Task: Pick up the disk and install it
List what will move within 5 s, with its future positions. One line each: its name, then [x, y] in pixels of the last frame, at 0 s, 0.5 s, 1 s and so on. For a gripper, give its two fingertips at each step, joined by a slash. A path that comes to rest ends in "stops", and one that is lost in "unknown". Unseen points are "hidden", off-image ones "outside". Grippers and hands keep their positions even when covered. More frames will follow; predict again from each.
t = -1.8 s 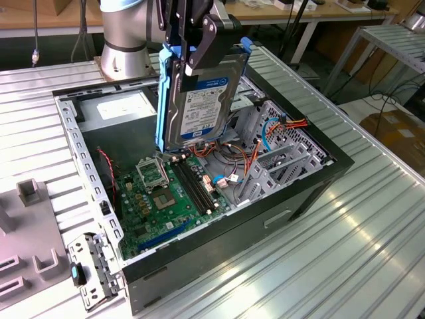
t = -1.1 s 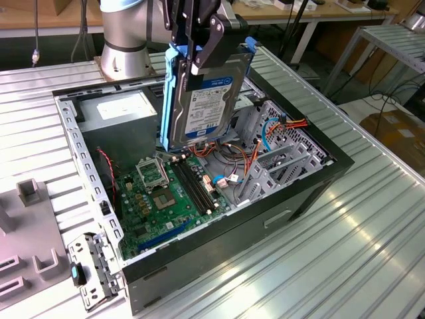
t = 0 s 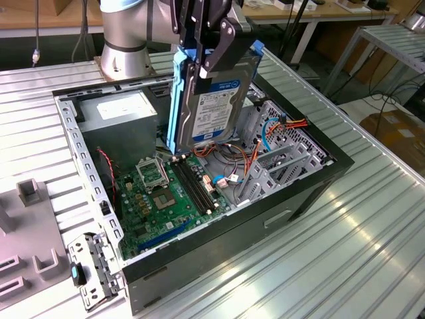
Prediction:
hard disk in blue caddy: [211, 100] [214, 102] [218, 103] [222, 104] [227, 103] [230, 102] [231, 102] [236, 105] [240, 107] [245, 109] [253, 109]
gripper: [192, 78]/[202, 91] [195, 82]/[206, 95] [199, 84]/[210, 96] [203, 84]/[214, 97] [208, 83]/[219, 96] [213, 83]/[224, 95] [214, 83]/[225, 95] [214, 83]/[225, 95] [215, 84]/[227, 97] [222, 92]/[233, 104] [238, 90]/[250, 103]

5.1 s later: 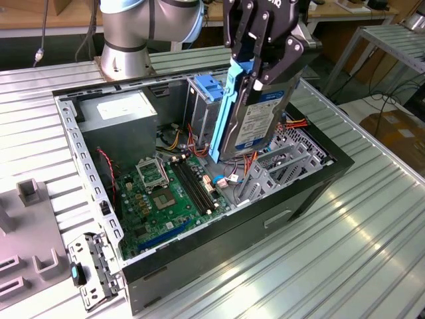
hard disk in blue caddy: [255, 109] [257, 110] [258, 110] [258, 110] [260, 110] [263, 109] [265, 108] [266, 107] [268, 107] stops
gripper: [240, 90]/[252, 102] [242, 91]/[254, 103] [242, 91]/[254, 104] [243, 91]/[255, 104] [244, 91]/[256, 103] [248, 90]/[260, 102] [250, 89]/[262, 101] [253, 89]/[265, 101] stops

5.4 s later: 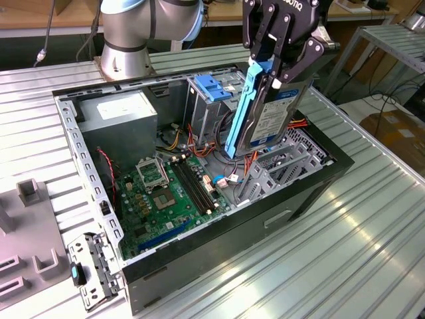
hard disk in blue caddy: [271, 106] [276, 108] [280, 110] [285, 114] [290, 117] [296, 117] [299, 117] [299, 119] [298, 120] stops
gripper: [256, 88]/[269, 100] [261, 90]/[274, 101] [270, 90]/[282, 102] [275, 92]/[288, 103] [281, 97]/[294, 109] [287, 97]/[299, 108] [293, 96]/[305, 107] [292, 98]/[304, 109] [291, 100]/[303, 111] [291, 100]/[304, 111] [293, 103]/[305, 114]

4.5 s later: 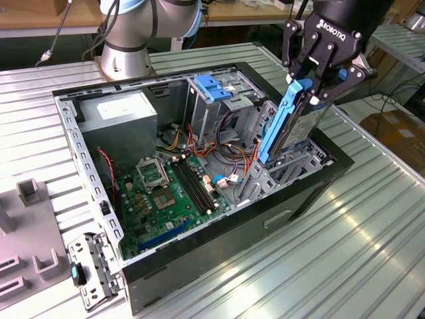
hard disk in blue caddy: [299, 121] [299, 123] [299, 124] [298, 126] [297, 128] [296, 130] [295, 133] [293, 136] [290, 140] [288, 143] [285, 147]
gripper: [291, 100]/[304, 111] [293, 103]/[305, 114] [293, 104]/[305, 115] [292, 105]/[304, 117] [291, 107]/[303, 119] [290, 110]/[302, 121] [288, 112]/[300, 124] [287, 116]/[298, 127] [284, 121]/[295, 133] [280, 127]/[291, 139] [278, 131]/[289, 142]

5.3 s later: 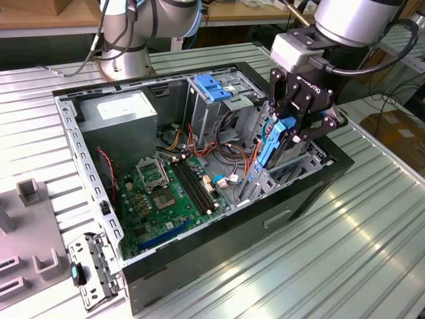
hard disk in blue caddy: [284, 150] [282, 153] [281, 154] [278, 160] [271, 173] stops
gripper: [277, 133]/[288, 144] [275, 137]/[285, 148] [274, 139]/[284, 150] [274, 139]/[284, 150] [274, 139]/[284, 151] [273, 138]/[286, 152] [277, 143]/[281, 147] [279, 145]/[279, 146] stops

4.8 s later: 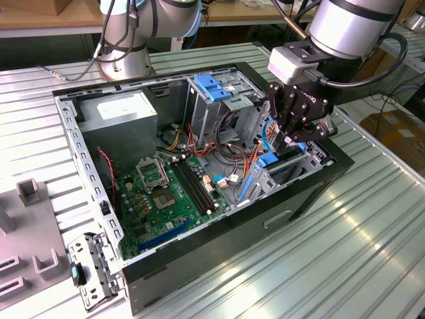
gripper: [281, 145]/[281, 145] [281, 145]/[282, 145] [283, 144]/[284, 144] [284, 144]/[284, 144] [284, 144]/[284, 144] [286, 143]/[286, 143] [294, 140]/[294, 140] [299, 138]/[299, 138] [300, 137]/[301, 137] [301, 136]/[302, 136] [302, 134]/[303, 134]

